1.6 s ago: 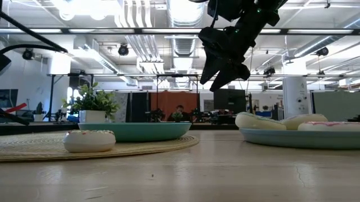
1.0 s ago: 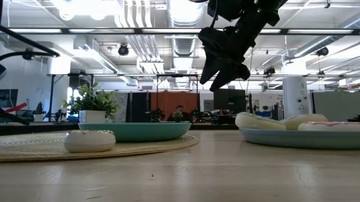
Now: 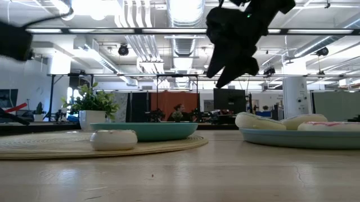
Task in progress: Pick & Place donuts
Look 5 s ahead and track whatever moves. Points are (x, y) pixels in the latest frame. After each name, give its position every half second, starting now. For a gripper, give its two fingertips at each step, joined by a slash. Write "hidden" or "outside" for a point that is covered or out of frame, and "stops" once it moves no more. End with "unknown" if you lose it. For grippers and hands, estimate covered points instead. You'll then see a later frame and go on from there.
red iced donut: hidden hidden (147, 116) (134, 120) (128, 122) stops
yellow iced donut: hidden hidden hidden hidden hidden hidden hidden hidden hidden (137, 77) (156, 116)
robot's left gripper: outside (111, 72)/(111, 72) (148, 107)/(148, 107) (127, 121)/(130, 121) (119, 106)/(124, 106) (63, 81)/(61, 78) outside outside outside (145, 78)/(145, 78) (159, 117)/(159, 117)
robot's right gripper: (209, 78)/(216, 86) (239, 52)/(243, 61) (273, 31)/(276, 42) (279, 30)/(280, 42) (272, 28)/(275, 40) (271, 31)/(275, 43) (270, 32)/(274, 43) (270, 32)/(274, 43) (271, 38)/(275, 48) stops

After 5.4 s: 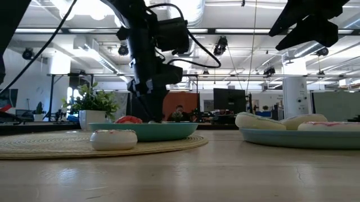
white sprinkled donut: (114, 140) (114, 140) (114, 140) (114, 140) (114, 140) (141, 94) (170, 118) (171, 125) hidden hidden hidden
robot's left gripper: (156, 119)/(157, 120) (152, 73)/(154, 69) (102, 111)/(107, 105) (102, 130)/(110, 127) (111, 141)/(118, 138) (142, 96)/(142, 96) (167, 115)/(167, 115) (169, 115)/(176, 112) (141, 100)/(146, 99) (115, 98)/(119, 99) (117, 111)/(124, 110)
robot's right gripper: (270, 37)/(276, 48) (270, 37)/(276, 48) (271, 38)/(276, 48) (275, 39)/(279, 50) (275, 40)/(279, 50) (275, 43)/(280, 53) (275, 43)/(279, 53) (275, 43)/(279, 53) (275, 43)/(280, 54) (276, 47)/(281, 56) (276, 48)/(281, 57)

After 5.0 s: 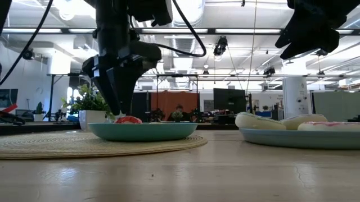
robot's left gripper: (117, 111)/(124, 110) (123, 118)/(130, 117) (132, 120)/(133, 120) (144, 115)/(144, 115) (141, 116)/(145, 115) (143, 100)/(149, 97) (169, 42)/(175, 33) (171, 27)/(173, 14) (128, 32)/(128, 23) (104, 38)/(102, 29) (93, 48)/(90, 40)
robot's right gripper: (276, 48)/(281, 57) (276, 48)/(281, 57) (276, 48)/(281, 57) (275, 47)/(281, 57) (275, 47)/(280, 57) (276, 47)/(281, 57) (275, 8)/(277, 25) (283, 3)/(277, 28) (293, 32)/(286, 52) (299, 62)/(293, 78) (299, 64)/(293, 79)

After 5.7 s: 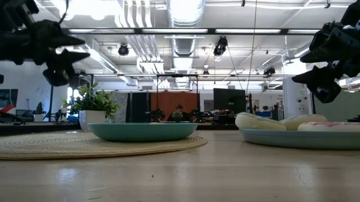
robot's right gripper: (299, 64)/(293, 79) (299, 64)/(293, 79) (299, 64)/(293, 79) (299, 64)/(293, 79) (299, 64)/(293, 79) (291, 47)/(284, 62) (299, 39)/(286, 47) (293, 45)/(283, 53) (292, 48)/(282, 55) stops

